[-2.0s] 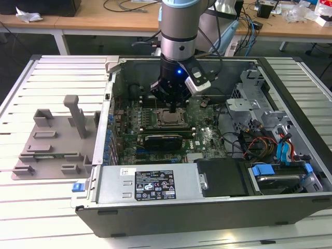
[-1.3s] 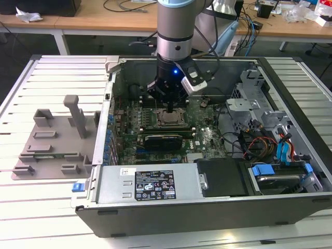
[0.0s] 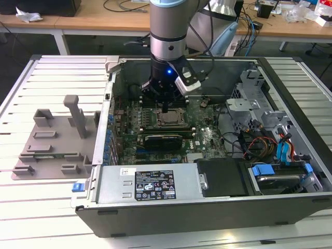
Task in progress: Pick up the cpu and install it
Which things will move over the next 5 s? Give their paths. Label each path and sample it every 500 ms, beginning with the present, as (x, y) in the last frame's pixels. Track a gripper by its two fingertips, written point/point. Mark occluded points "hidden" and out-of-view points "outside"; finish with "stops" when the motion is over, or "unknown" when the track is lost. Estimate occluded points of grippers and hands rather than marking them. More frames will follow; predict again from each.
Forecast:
CPU socket hooked metal lever: (156, 103) (156, 103) (156, 103) (156, 103) (156, 103) (156, 103) (156, 103) (156, 103) (156, 102) (159, 102) (165, 103)
gripper: (165, 112)/(165, 112) (165, 110)/(165, 110) (165, 107)/(165, 107) (164, 107)/(164, 107) (157, 107)/(157, 107) (154, 107)/(153, 107) (153, 105)/(153, 105) (152, 99)/(152, 99) (151, 95)/(151, 95) (154, 95)/(154, 95) (158, 96)/(158, 96)

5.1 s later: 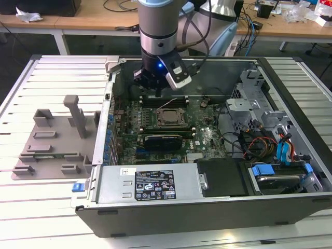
gripper: (159, 96)/(158, 96) (162, 96)/(162, 96) (162, 97)/(162, 97) (163, 98)/(163, 98) (165, 99)/(165, 99) (166, 101)/(166, 101) (166, 103)/(166, 103) (167, 103)/(167, 103) (167, 102)/(167, 102) stops

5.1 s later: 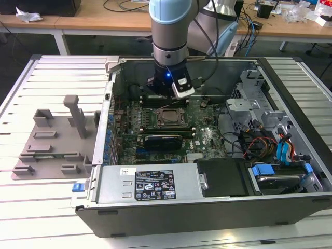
gripper: (170, 103)/(170, 103) (171, 104)/(171, 104) (172, 104)/(172, 104) (172, 104)/(172, 104) (172, 106)/(172, 106) (172, 107)/(172, 107) (172, 108)/(172, 108) (172, 106)/(172, 106) (173, 105)/(172, 104) (173, 108)/(173, 108) (173, 111)/(173, 111)

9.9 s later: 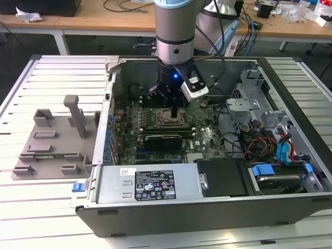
gripper: (174, 116)/(174, 116) (175, 119)/(175, 119) (172, 119)/(172, 119) (171, 120)/(170, 120) (170, 121)/(169, 121) (168, 121)/(168, 121) (168, 121)/(168, 121) (166, 123)/(166, 123) (165, 124)/(165, 124) stops

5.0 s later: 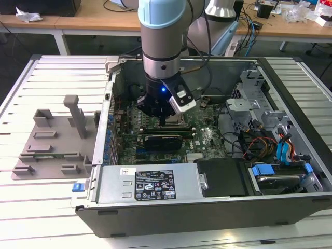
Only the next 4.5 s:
gripper: (163, 124)/(163, 124) (160, 125)/(160, 125) (159, 127)/(159, 127) (159, 126)/(159, 126) (158, 126)/(157, 126) (155, 125)/(155, 125) (155, 124)/(155, 125) (155, 122)/(155, 122) (155, 124)/(155, 124) (163, 124)/(162, 124)

